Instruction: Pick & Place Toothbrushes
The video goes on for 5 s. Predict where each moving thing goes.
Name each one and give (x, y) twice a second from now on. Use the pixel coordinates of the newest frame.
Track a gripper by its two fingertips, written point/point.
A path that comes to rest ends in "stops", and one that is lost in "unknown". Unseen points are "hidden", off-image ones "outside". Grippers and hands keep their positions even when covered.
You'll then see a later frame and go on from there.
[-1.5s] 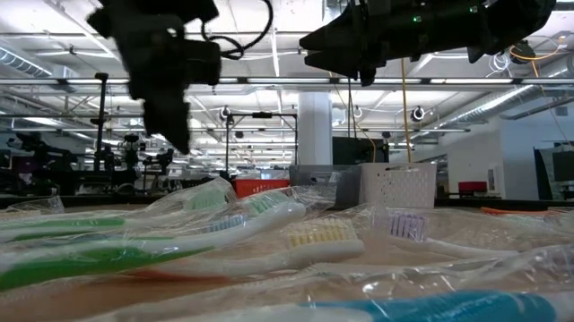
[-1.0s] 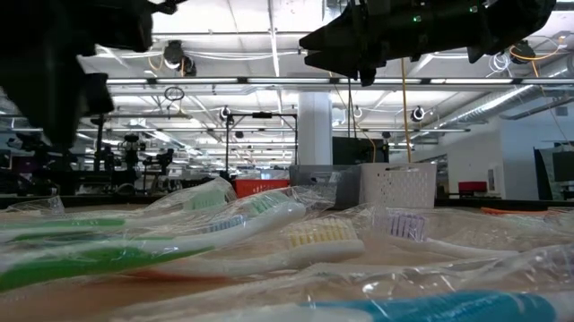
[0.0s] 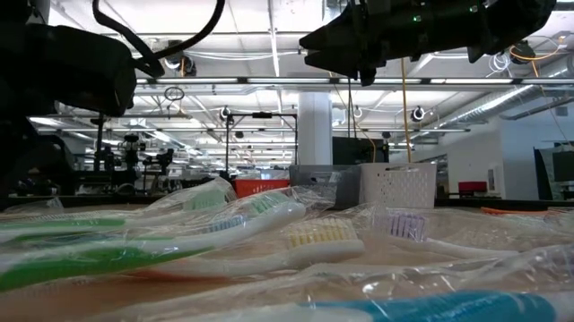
wrapped orange and white toothbrush: (16, 215) (76, 182) (137, 150) (204, 112) (273, 62) (300, 36) (317, 29) (316, 29) (314, 17) (315, 9) (314, 11)
robot's left gripper: outside (13, 246)/(12, 246) (122, 169)/(122, 169) (242, 59)/(242, 59) (282, 18)/(282, 18) outside outside outside (280, 25)/(283, 20) (289, 34)/(293, 28) (298, 38)/(301, 32)
robot's right gripper: (302, 46)/(307, 62) (302, 49)/(307, 64) (302, 50)/(307, 66) (305, 31)/(305, 54) (305, 15)/(304, 39) (304, 10)/(303, 30) (304, 25)/(304, 27) (303, 35)/(303, 36) outside/(308, 0) outside outside

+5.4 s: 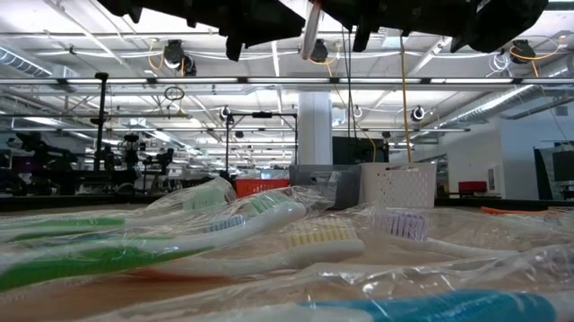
wrapped orange and white toothbrush: (314, 13) (315, 12) (315, 12) (315, 13) (302, 17) (268, 44) (243, 90) (235, 122) (226, 154) (230, 177) hidden
robot's left gripper: (300, 32)/(303, 25) (299, 35)/(309, 15) (312, 50)/(323, 30) (318, 39)/(319, 36) (310, 46)/(310, 45) (256, 74)/(256, 74) (230, 113)/(230, 113) (220, 138)/(222, 138) (215, 170)/(216, 170) (212, 182)/(215, 183) (209, 183)/(214, 184)
robot's right gripper: outside outside outside outside (309, 3)/(310, 10) (306, 5)/(310, 25) outside/(309, 20) (307, 1)/(308, 22) (307, 7)/(308, 27) (307, 9)/(308, 29) (307, 12)/(308, 32)

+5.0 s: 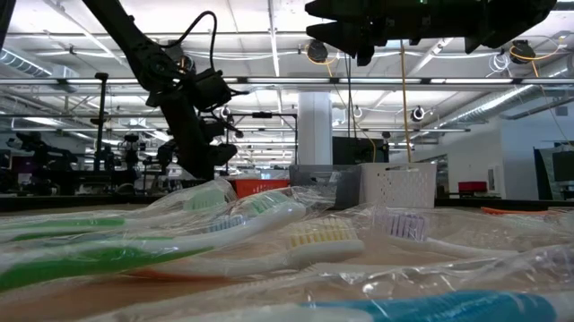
wrapped green and white toothbrush: hidden hidden hidden hidden hidden hidden hidden hidden hidden (19, 179) (73, 111)
robot's left gripper: (209, 183)/(214, 184) (207, 180)/(221, 184) (212, 160)/(225, 158) (164, 158)/(171, 149) (86, 149)/(92, 134) outside outside outside outside (21, 180)/(22, 179) (139, 62)/(139, 62)
robot's right gripper: (307, 12)/(308, 32) (307, 14)/(308, 34) (307, 17)/(308, 36) (307, 17)/(308, 36) (307, 18)/(308, 37) (307, 23)/(309, 42) (307, 19)/(308, 38) (307, 19)/(308, 38) (307, 21)/(309, 40) stops

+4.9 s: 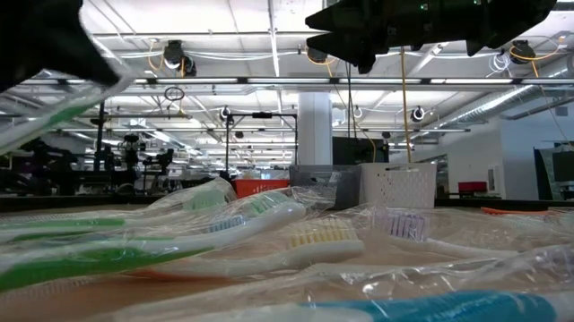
wrapped green and white toothbrush: (50, 120) (164, 74) (262, 37) (296, 32) (317, 29) (317, 30) (323, 39) (338, 55) (352, 72) (366, 95) (379, 122)
robot's left gripper: (118, 84)/(118, 83) (215, 19)/(215, 19) outside outside outside outside outside (308, 7)/outside (308, 30)/(318, 3) stops
robot's right gripper: (307, 25)/(309, 43) (307, 24)/(309, 43) (308, 20)/(308, 40) (308, 19)/(308, 39) (308, 21)/(308, 41) (308, 28)/(308, 37) (309, 42)/(309, 45) (314, 47)/(315, 50) (347, 72)/(348, 74) (370, 114)/(372, 114) (396, 141)/(398, 142)

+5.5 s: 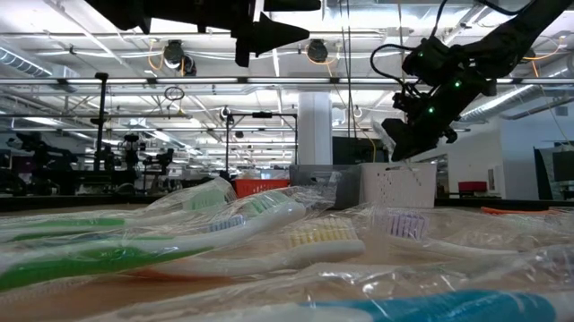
wrapped green and white toothbrush: (538, 240) (538, 240) (538, 240) (538, 240) (538, 240) (539, 239) (541, 237) (511, 200) (459, 140) (408, 77) (364, 19)
wrapped orange toothbrush with yellow bristles: (558, 220) (558, 220) (558, 220) (558, 220) (558, 220) (557, 220) (555, 220) (545, 220) (530, 219) (518, 218) (518, 218)
robot's right gripper: (395, 158)/(399, 157) (394, 158)/(400, 158) (376, 147)/(381, 149) (391, 93)/(387, 102) (503, 112)/(490, 125) (558, 172)/(538, 179) outside/(565, 225) outside/(572, 229) (509, 158)/(507, 158) (428, 86)/(428, 87) (373, 38)/(373, 39)

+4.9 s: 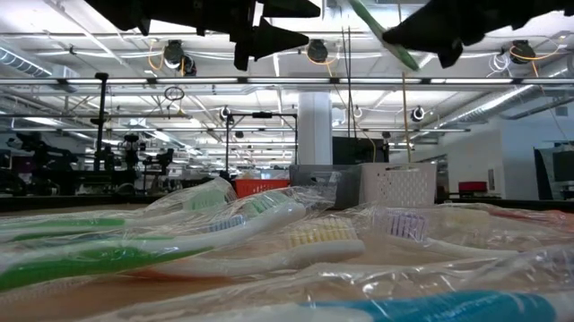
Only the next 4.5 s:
wrapped green and white toothbrush: (370, 20) (343, 19) (326, 18) (326, 18) (322, 29) (320, 36) (317, 43) (312, 46) stops
robot's left gripper: (308, 39)/(318, 12) (309, 21)/outside (309, 9)/outside outside (315, 6)/(315, 6) (314, 13)/(314, 13) (313, 22)/(313, 22) (313, 23)/(313, 23) (313, 25)/(313, 25) (312, 28)/(314, 23)
robot's right gripper: (382, 40)/(382, 41) (342, 35)/(343, 36) (334, 40)/(335, 41) (334, 40)/(335, 42) (334, 39)/(335, 46) (328, 31)/(330, 44) (312, 26)/(315, 41) (297, 42)/(301, 54) (298, 45)/(299, 48) (299, 47)/(299, 48)

